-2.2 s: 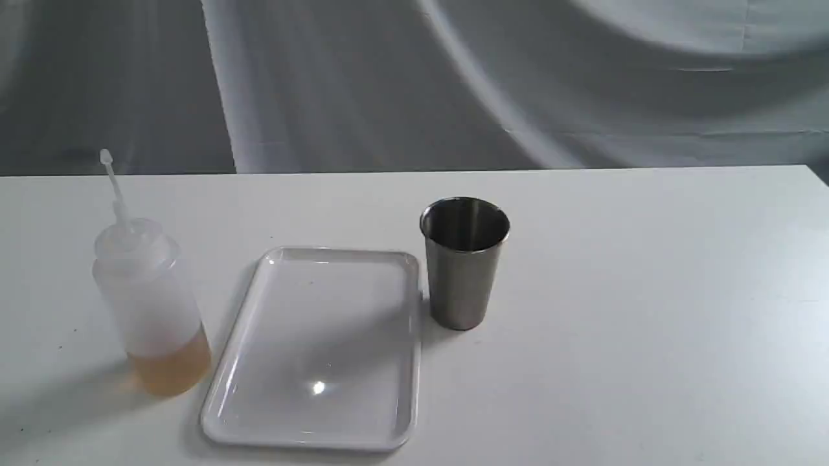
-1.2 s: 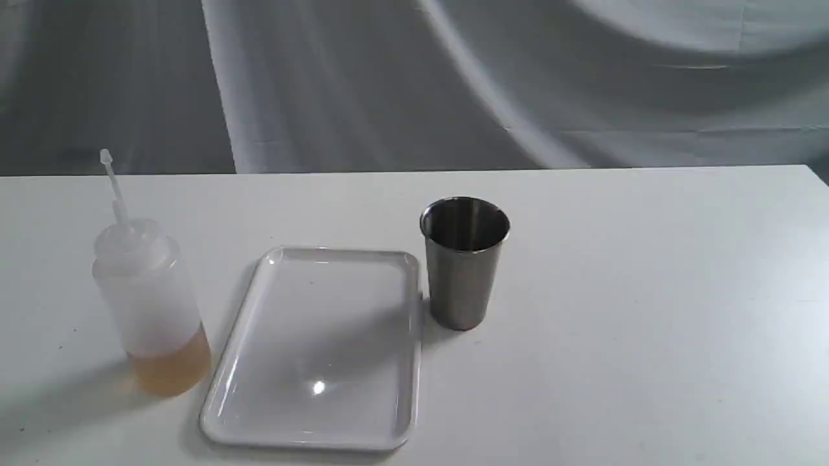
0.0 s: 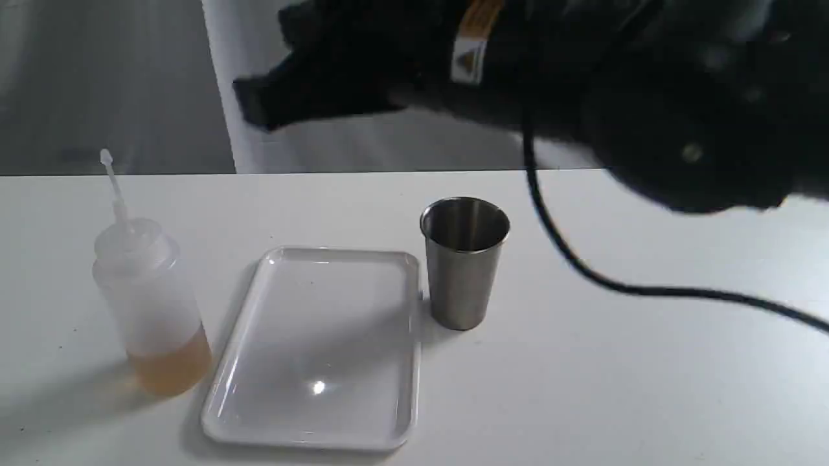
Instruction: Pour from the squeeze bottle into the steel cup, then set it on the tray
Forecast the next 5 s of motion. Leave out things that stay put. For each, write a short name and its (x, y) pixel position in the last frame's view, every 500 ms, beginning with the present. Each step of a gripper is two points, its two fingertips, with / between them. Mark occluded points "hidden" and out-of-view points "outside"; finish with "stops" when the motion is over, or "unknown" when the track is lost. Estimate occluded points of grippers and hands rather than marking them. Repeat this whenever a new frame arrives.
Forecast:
robot's right gripper: (299, 13)/(299, 13) (184, 204)/(184, 204) (174, 309)/(174, 309) (183, 317)/(184, 316) (125, 347)/(233, 281) (117, 330)/(228, 261) (107, 330)/(212, 264) (112, 318)/(210, 256) (103, 333)/(196, 267) (118, 340)/(203, 274) (124, 361)/(206, 293)

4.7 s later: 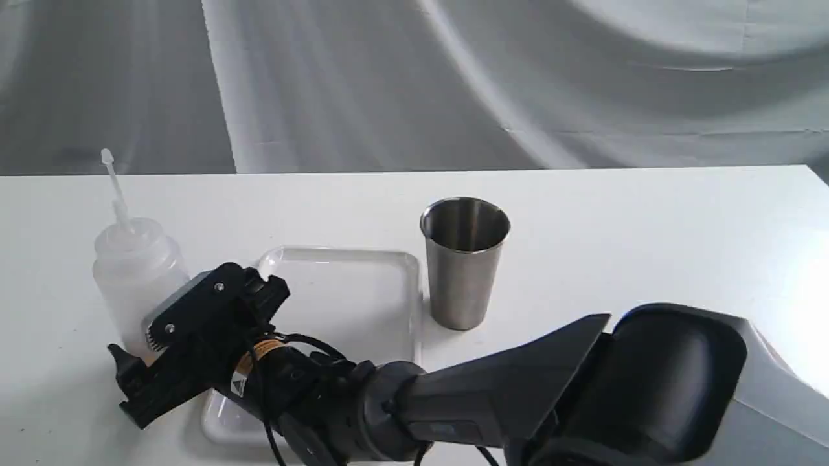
translucent squeeze bottle with amber liquid: (150, 300) (150, 300) (150, 300) (149, 300) (150, 285) (168, 226) (259, 172) (404, 143) (504, 111) (531, 53) (572, 46)
robot's right gripper: (121, 348)/(205, 282) (117, 360)/(200, 291) (115, 353)/(189, 292) (122, 347)/(183, 297) (126, 327)/(187, 277) (140, 295)/(206, 242) (189, 232)/(269, 180) (368, 226)/(451, 178) (425, 194)/(514, 148) (462, 93)/(553, 47) (519, 44)/(603, 9)

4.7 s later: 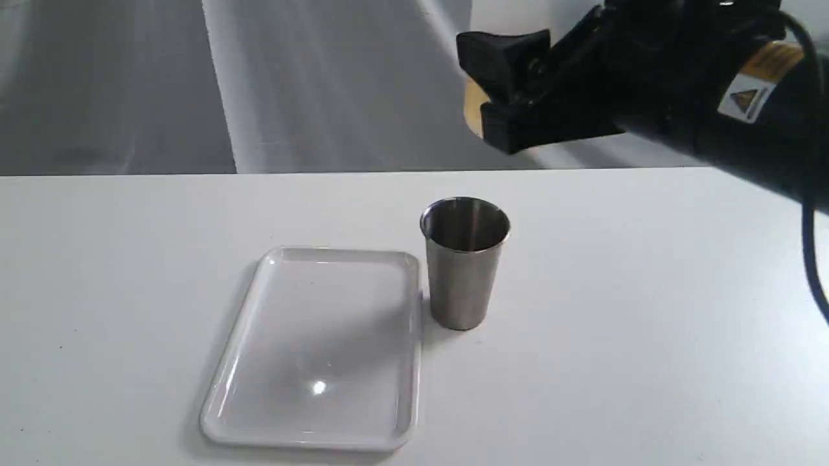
translucent squeeze bottle with amber liquid: (531, 26) (599, 59) (651, 96) (631, 148) (614, 174) (609, 175) (611, 168) (612, 145) (617, 138) (622, 137) (625, 136)
robot's right gripper: (470, 47)/(558, 8) (570, 83)/(656, 39) (617, 148)/(693, 98) (618, 194)/(675, 135) (620, 222)/(660, 157) (620, 229)/(638, 157) (631, 229)/(636, 155) (639, 183)/(641, 108) (641, 173)/(640, 97) (643, 173)/(639, 97) (662, 168)/(645, 94)

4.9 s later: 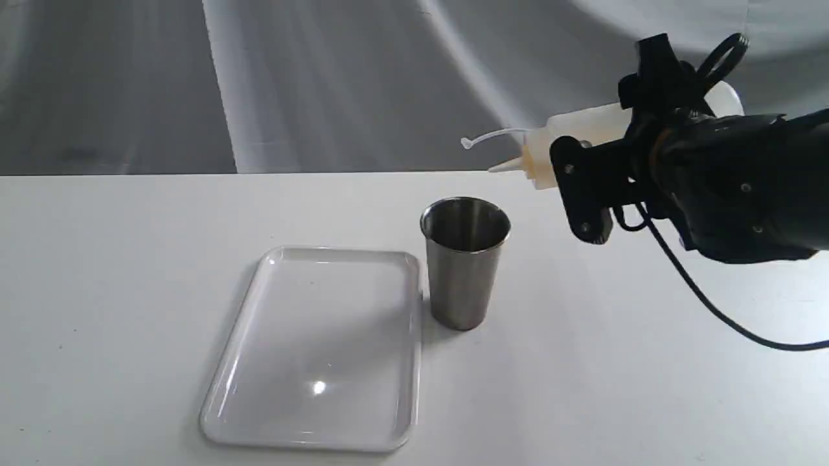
translucent squeeze bottle with amber liquid: (626, 136) (624, 138) (623, 139) (618, 119) (614, 124) (612, 127) (610, 128) (609, 129) (608, 120) (597, 124) (614, 93)
robot's right gripper: (660, 168)/(644, 95) (665, 167)/(642, 95) (665, 166)/(638, 97) (657, 140)/(629, 70) (655, 143)/(621, 76) (652, 144)/(618, 78) (635, 149)/(633, 73) (614, 170)/(651, 101) (583, 160)/(653, 123) (560, 162)/(633, 144) (566, 154)/(641, 136)

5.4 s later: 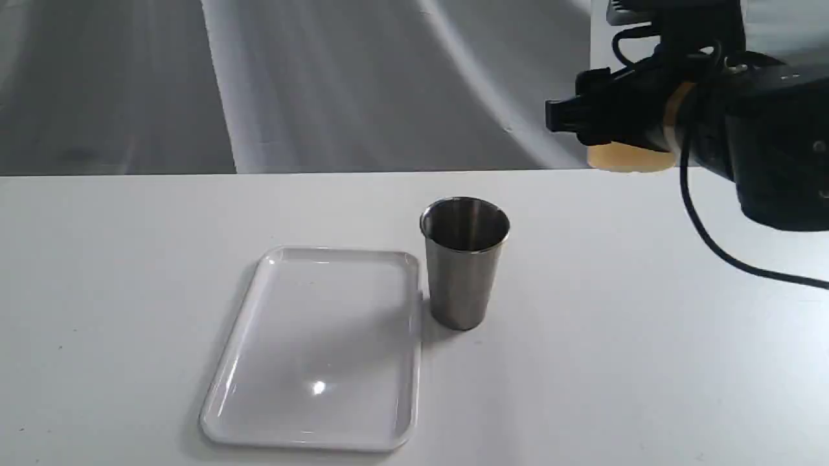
translucent squeeze bottle with amber liquid: (631, 61) (611, 23) (508, 0) (402, 12) (346, 55) (293, 122) (253, 181) (264, 212) (275, 244) (281, 264) (281, 266)
robot's right gripper: (587, 93)/(670, 84) (557, 48)/(642, 30) outside outside (308, 67)/(379, 34) (253, 164)/(320, 120) (224, 243)/(289, 193) (229, 261)/(293, 214) (241, 300)/(303, 257) (252, 312)/(313, 270) (252, 317)/(312, 274)

